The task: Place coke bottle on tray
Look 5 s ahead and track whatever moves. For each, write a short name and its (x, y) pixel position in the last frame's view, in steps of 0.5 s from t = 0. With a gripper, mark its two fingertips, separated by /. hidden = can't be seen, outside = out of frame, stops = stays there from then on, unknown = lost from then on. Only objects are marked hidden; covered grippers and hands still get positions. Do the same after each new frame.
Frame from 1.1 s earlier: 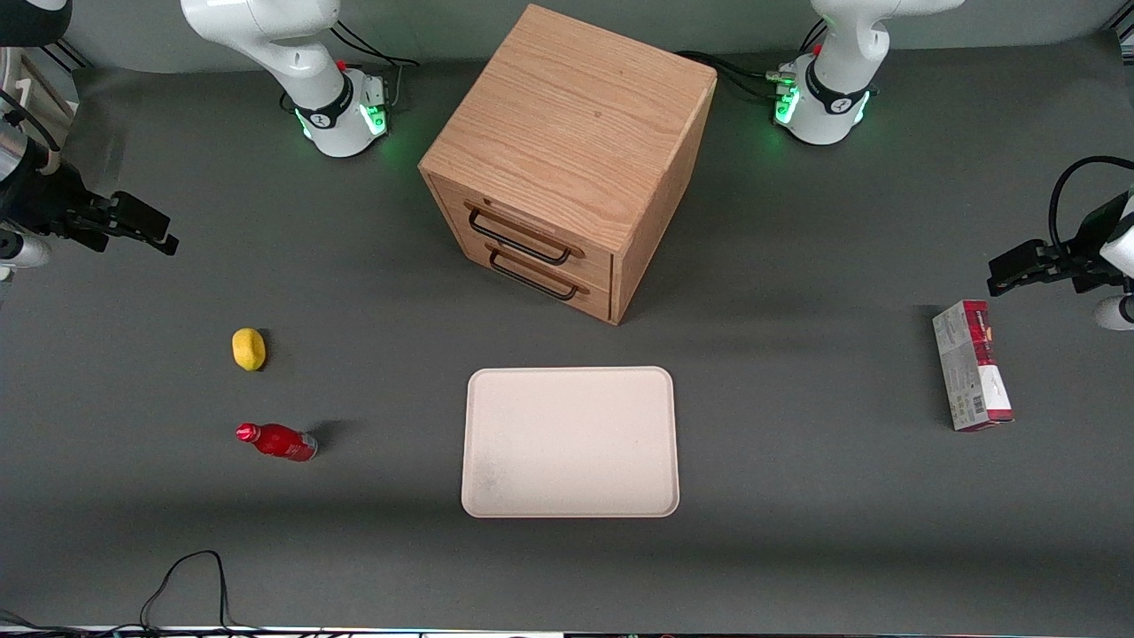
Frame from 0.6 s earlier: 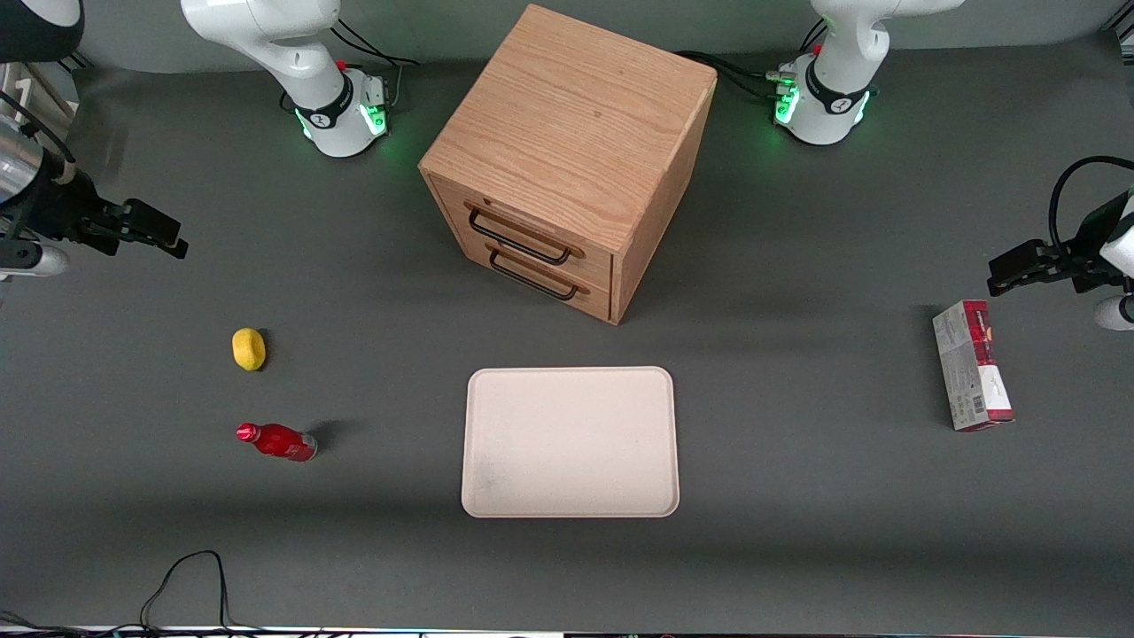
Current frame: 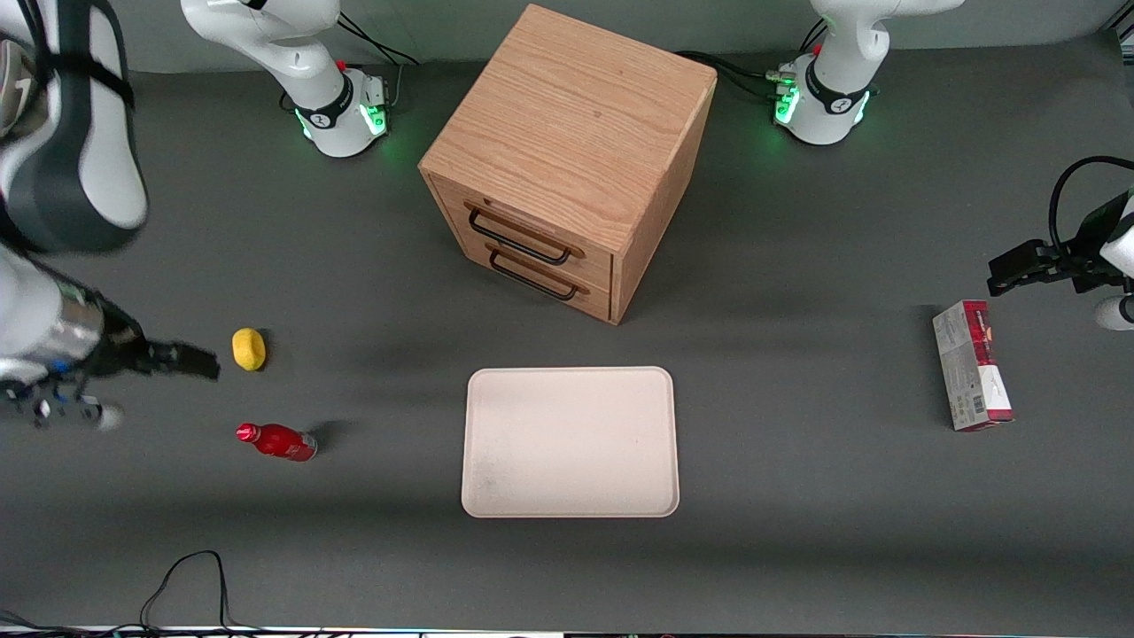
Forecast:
red coke bottle: (280, 441) (280, 441) (280, 441) (279, 442) (274, 443) (255, 431) (334, 433) (437, 443) (474, 467) stops
gripper: (155, 367)/(215, 372) (204, 452)/(260, 452) (223, 446)/(276, 442) (228, 442)/(276, 438) (242, 445)/(260, 445) (205, 427)/(226, 428) (294, 422)/(313, 429) (405, 429)/(424, 437) (445, 455)/(463, 462) (456, 463)/(473, 470) (449, 461)/(480, 473)

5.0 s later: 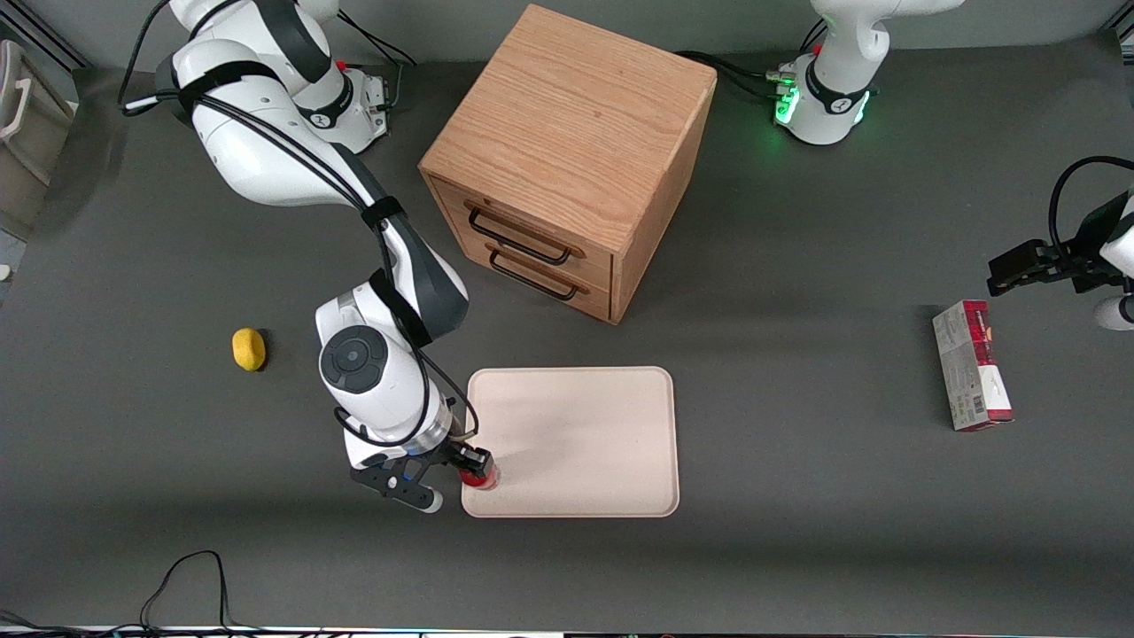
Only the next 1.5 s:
gripper: (448, 461)/(480, 473) (407, 425)/(462, 442) (286, 342)/(349, 342) (187, 273)/(249, 274)

